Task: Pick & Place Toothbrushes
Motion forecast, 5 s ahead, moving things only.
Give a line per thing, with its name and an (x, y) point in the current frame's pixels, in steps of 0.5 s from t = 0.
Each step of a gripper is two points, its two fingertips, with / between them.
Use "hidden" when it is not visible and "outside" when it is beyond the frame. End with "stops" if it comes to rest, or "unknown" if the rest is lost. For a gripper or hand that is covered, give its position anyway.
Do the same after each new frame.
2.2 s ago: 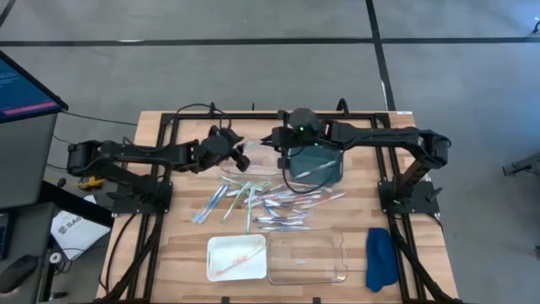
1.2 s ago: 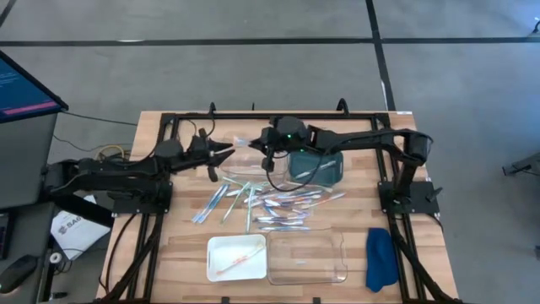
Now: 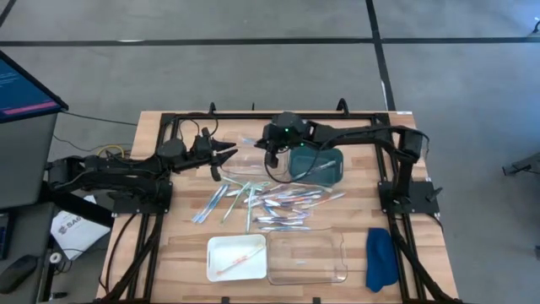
blue wrapped toothbrush: (262, 144) (264, 146) (265, 150) (261, 160) stops
robot's left gripper: (237, 145)/(238, 150) (237, 145)/(238, 150) (237, 145)/(238, 150) (237, 145)/(238, 150) (236, 144)/(237, 149) (235, 149)/(233, 155) (250, 181)/(246, 188) (257, 166)/(255, 172) stops
robot's right gripper: (255, 145)/(255, 144) (260, 147)/(260, 146) (261, 151)/(262, 148) (256, 153)/(258, 143) (255, 162)/(256, 150) (265, 195)/(263, 184) (271, 193)/(269, 183) (282, 186)/(281, 177) (279, 185)/(277, 176) (272, 183)/(270, 173) (260, 185)/(260, 175)

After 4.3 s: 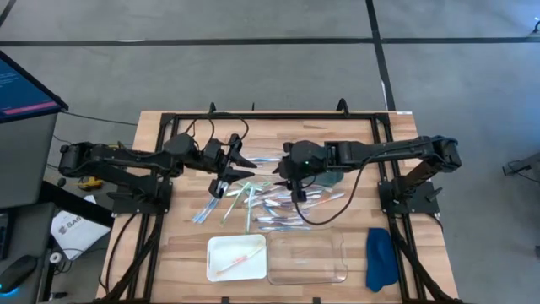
robot's left gripper: (258, 168)/(255, 174) (256, 167)/(254, 173) (256, 170)/(254, 176) (256, 167)/(254, 173) (257, 166)/(255, 173) (256, 167)/(256, 172) (235, 191)/(237, 195) (233, 202)/(236, 206) (233, 199)/(236, 202) (233, 198)/(236, 202) (229, 199)/(232, 202)
robot's right gripper: (274, 184)/(273, 174) (260, 178)/(259, 168) (267, 204)/(265, 194) (288, 221)/(282, 216) (296, 169)/(295, 165) (304, 168)/(303, 164) stops

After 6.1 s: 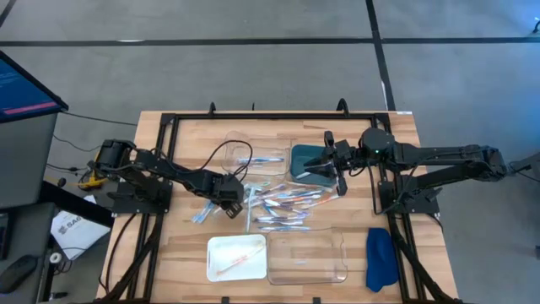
green wrapped toothbrush: (231, 199) (233, 194) (235, 189) (251, 199) (282, 224) (300, 238) (306, 240) (307, 237) (304, 240) stops
robot's left gripper: (226, 198)/(229, 202) (229, 203)/(230, 204) (233, 195)/(233, 196) (259, 198)/(259, 199) (287, 231)/(287, 232) (298, 234)/(298, 234) (300, 240)/(300, 240) (301, 238)/(301, 238) (299, 240)/(300, 241) (301, 239)/(301, 242) (304, 237)/(305, 243)
robot's right gripper: (304, 170)/(303, 166) (304, 170)/(303, 166) (304, 170)/(303, 166) (307, 169)/(307, 166) (320, 166)/(319, 162) (326, 165)/(326, 162) (325, 165)/(325, 161) (326, 176)/(325, 173) (325, 181)/(325, 178) stops

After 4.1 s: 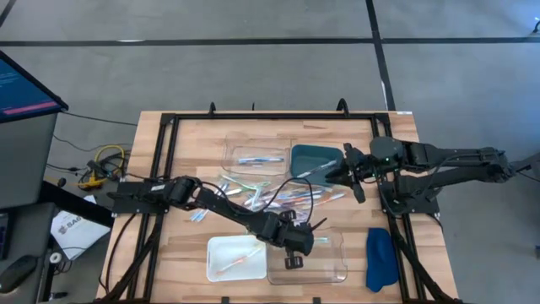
robot's left gripper: (300, 240)/(300, 241) (301, 239)/(301, 243) (306, 237)/(307, 244) (304, 227)/(303, 234) (257, 174)/(258, 181) (232, 152)/(232, 159) (239, 151)/(240, 158) (238, 123)/(240, 128) (236, 125)/(237, 131) (232, 108)/(235, 115) (250, 107)/(252, 113)
robot's right gripper: (325, 181)/(325, 177) (325, 181)/(325, 177) (325, 181)/(325, 177) (319, 174)/(318, 170) (296, 163)/(296, 159) (278, 140)/(279, 136) (279, 131)/(280, 127) (281, 111)/(282, 108) (279, 107)/(280, 104) (275, 118)/(276, 115) (274, 106)/(276, 102)

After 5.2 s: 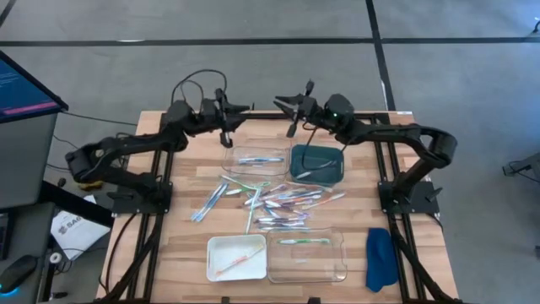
robot's left gripper: (251, 109)/(252, 115) (250, 118)/(250, 123) (248, 115)/(248, 121) (249, 118)/(249, 124) (250, 121)/(250, 127) (253, 127)/(253, 133) (253, 148)/(251, 154) (242, 166)/(238, 171) (248, 177)/(246, 182) (234, 181)/(234, 187) (243, 180)/(242, 186)
robot's right gripper: (274, 101)/(276, 97) (269, 109)/(271, 105) (269, 112)/(270, 108) (268, 113)/(270, 109) (266, 115)/(267, 111) (261, 124)/(262, 120) (264, 147)/(263, 142) (271, 163)/(269, 159) (270, 168)/(268, 165) (288, 169)/(287, 165) (298, 185)/(296, 182)

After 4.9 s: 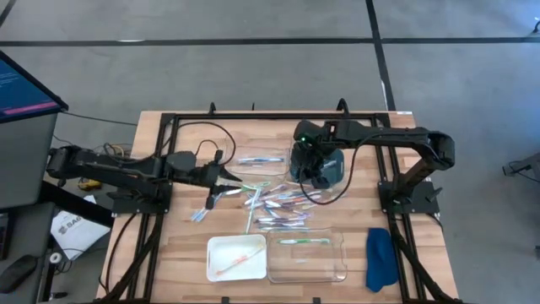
robot's right gripper: (298, 183)/(296, 180) (293, 191)/(291, 188) (295, 194)/(294, 190) (297, 199)/(294, 189) (300, 211)/(297, 202) (299, 206)/(296, 199) (299, 201)/(296, 193) stops

